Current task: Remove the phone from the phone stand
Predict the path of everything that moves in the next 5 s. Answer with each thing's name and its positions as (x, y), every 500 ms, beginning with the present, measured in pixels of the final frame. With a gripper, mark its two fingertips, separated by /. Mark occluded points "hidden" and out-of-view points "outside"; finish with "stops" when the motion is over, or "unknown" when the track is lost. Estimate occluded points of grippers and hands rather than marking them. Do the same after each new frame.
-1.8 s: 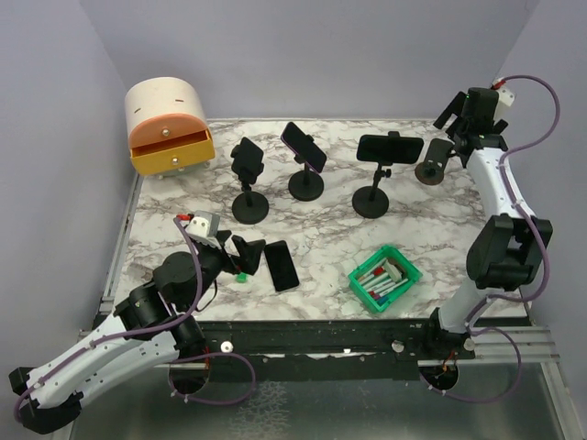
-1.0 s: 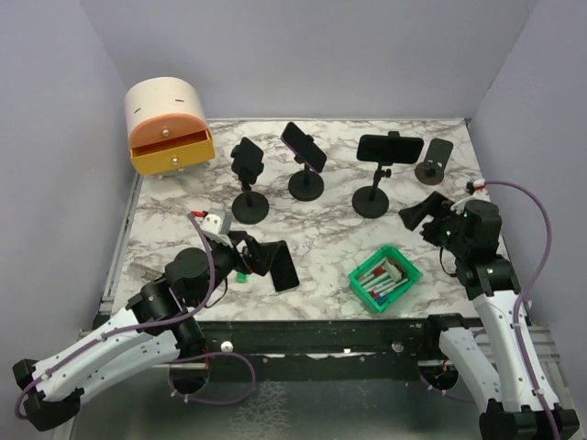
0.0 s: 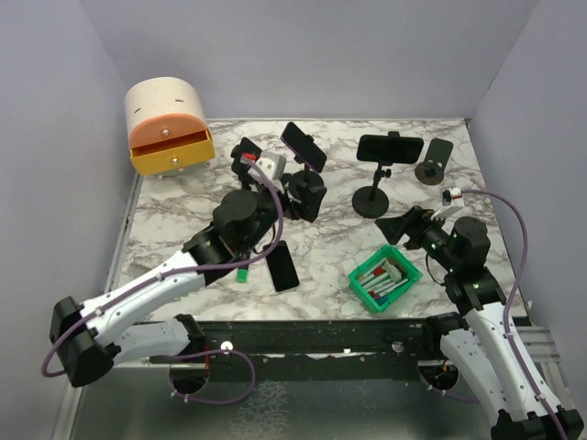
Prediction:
black smartphone: (390, 149) (390, 149) (390, 149) (390, 149) (390, 149) (393, 151) (385, 151) (377, 150) (369, 149) (350, 182) (335, 205)
black round-base phone stand: (375, 178) (375, 178) (375, 178) (375, 178) (375, 178) (376, 179) (368, 180) (360, 181) (352, 182) (333, 212) (319, 232)
robot's left gripper: (292, 175)/(324, 188) (335, 142)/(355, 154) (349, 141)/(364, 155) (357, 133)/(369, 148) (364, 143)/(370, 153) (373, 148)/(374, 150) (373, 147)/(374, 147) (371, 139)/(371, 140) (347, 150)/(347, 151) (322, 188)/(323, 189) (321, 207)/(322, 208)
robot's right gripper: (378, 220)/(397, 220) (370, 233)/(387, 229) (372, 234)/(387, 226) (398, 216)/(416, 205) (403, 213)/(424, 204) (406, 214)/(428, 207) (412, 217)/(435, 209) (417, 219)/(441, 211) (421, 219)/(444, 211) (400, 205)/(416, 199) (388, 202)/(400, 199)

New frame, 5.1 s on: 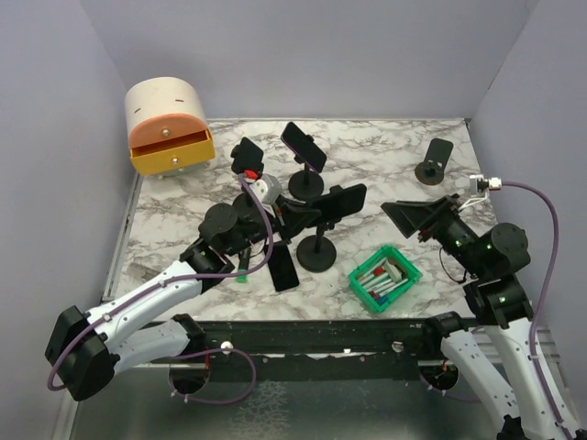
robot's left gripper: (319, 208)/(320, 209) (312, 211)/(313, 212) (310, 214)/(311, 215) (309, 212)/(314, 218) (285, 206)/(306, 227) (248, 184)/(281, 186) (279, 179)/(307, 206) (307, 198)/(326, 225) (306, 193)/(319, 209) (310, 208)/(315, 214) (311, 215)/(312, 216)
robot's right gripper: (384, 203)/(395, 201) (372, 200)/(379, 206) (364, 194)/(369, 204) (367, 198)/(373, 205) (373, 205)/(387, 210) (395, 196)/(419, 213) (388, 211)/(414, 219) (386, 213)/(412, 218) (386, 213)/(411, 218) (384, 214)/(408, 217) (375, 211)/(398, 213)

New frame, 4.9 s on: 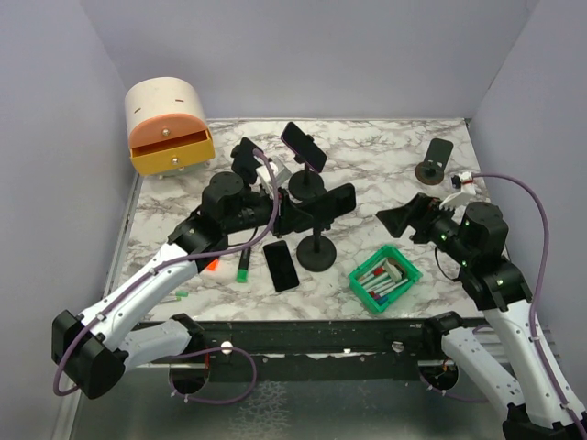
robot's left gripper: (310, 213)/(312, 216) (310, 217)/(311, 218) (307, 217)/(308, 219) (317, 221)/(319, 223) (310, 224)/(321, 235) (290, 207)/(310, 228) (300, 209)/(314, 224) (301, 212)/(310, 221) (304, 213)/(310, 220) (309, 221)/(311, 224) (312, 225)/(314, 227)
robot's right gripper: (379, 212)/(403, 215) (370, 202)/(388, 203) (365, 190)/(377, 194) (366, 193)/(379, 196) (371, 204)/(390, 201) (373, 210)/(393, 204) (365, 200)/(383, 199) (344, 193)/(360, 200) (335, 182)/(351, 194) (324, 181)/(343, 191) (320, 179)/(343, 185)

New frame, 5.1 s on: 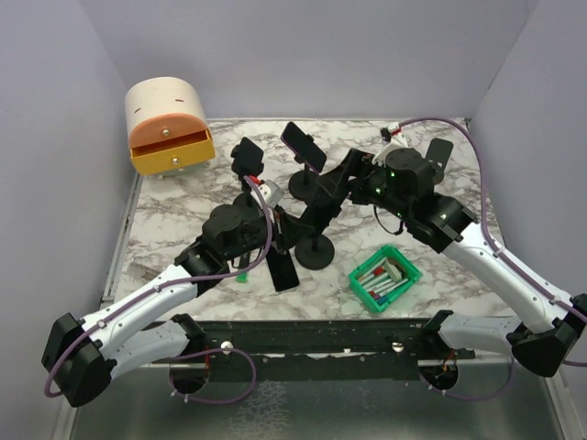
robot's right gripper: (319, 179)/(343, 183) (313, 181)/(341, 179) (314, 181)/(343, 178) (303, 183)/(336, 177) (308, 182)/(342, 176) (320, 195)/(352, 188) (315, 188)/(347, 180) (310, 190)/(343, 180) (305, 191)/(338, 180) stops

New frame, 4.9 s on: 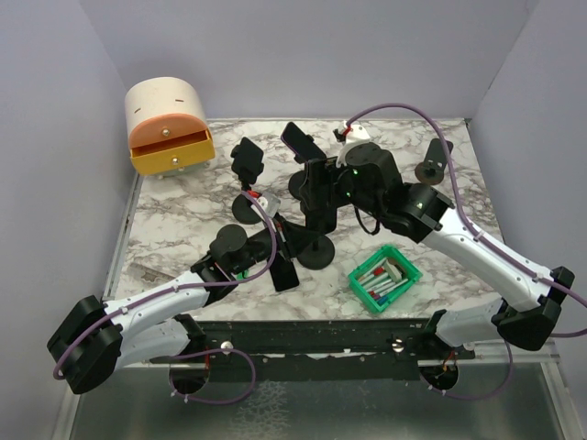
black smartphone: (320, 203) (320, 203) (320, 203) (320, 203) (320, 204) (320, 205) (320, 205) (320, 205) (318, 209) (315, 213) (316, 217)
robot's left gripper: (317, 230)/(318, 231) (317, 230)/(318, 231) (317, 230)/(318, 231) (307, 229)/(320, 240) (298, 214)/(313, 229) (304, 206)/(315, 215) (306, 204)/(313, 210) (308, 205)/(313, 209) (304, 208)/(307, 211) (300, 210)/(302, 212) (302, 212)/(304, 214)
robot's right gripper: (301, 190)/(334, 180) (302, 192)/(333, 183) (303, 191)/(334, 181) (303, 191)/(332, 182) (304, 192)/(333, 182) (304, 192)/(333, 182) (303, 192)/(332, 183) (303, 193)/(332, 183) (302, 195)/(331, 186) (302, 197)/(330, 190) (307, 201)/(333, 194)

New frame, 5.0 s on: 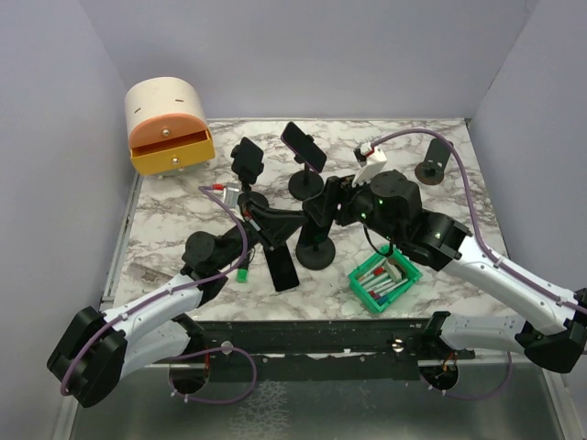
black smartphone: (316, 217) (317, 221) (315, 224) (319, 223) (337, 222) (326, 218) (313, 217) (303, 215) (299, 214) (297, 214) (292, 214)
robot's left gripper: (303, 212)/(304, 215) (305, 212)/(306, 214) (306, 205)/(308, 208) (304, 208)/(310, 214) (276, 191)/(294, 210) (275, 207)/(295, 229) (279, 210)/(297, 232) (288, 212)/(302, 227) (290, 211)/(297, 217) (293, 217)/(294, 218) (287, 217)/(289, 219)
robot's right gripper: (308, 201)/(334, 194) (311, 204)/(336, 197) (307, 211)/(329, 201) (312, 206)/(331, 195) (326, 207)/(348, 194) (310, 204)/(334, 193) (295, 200)/(320, 192) (285, 198)/(310, 192) (282, 196)/(308, 190) (281, 198)/(307, 193) (275, 198)/(303, 192)

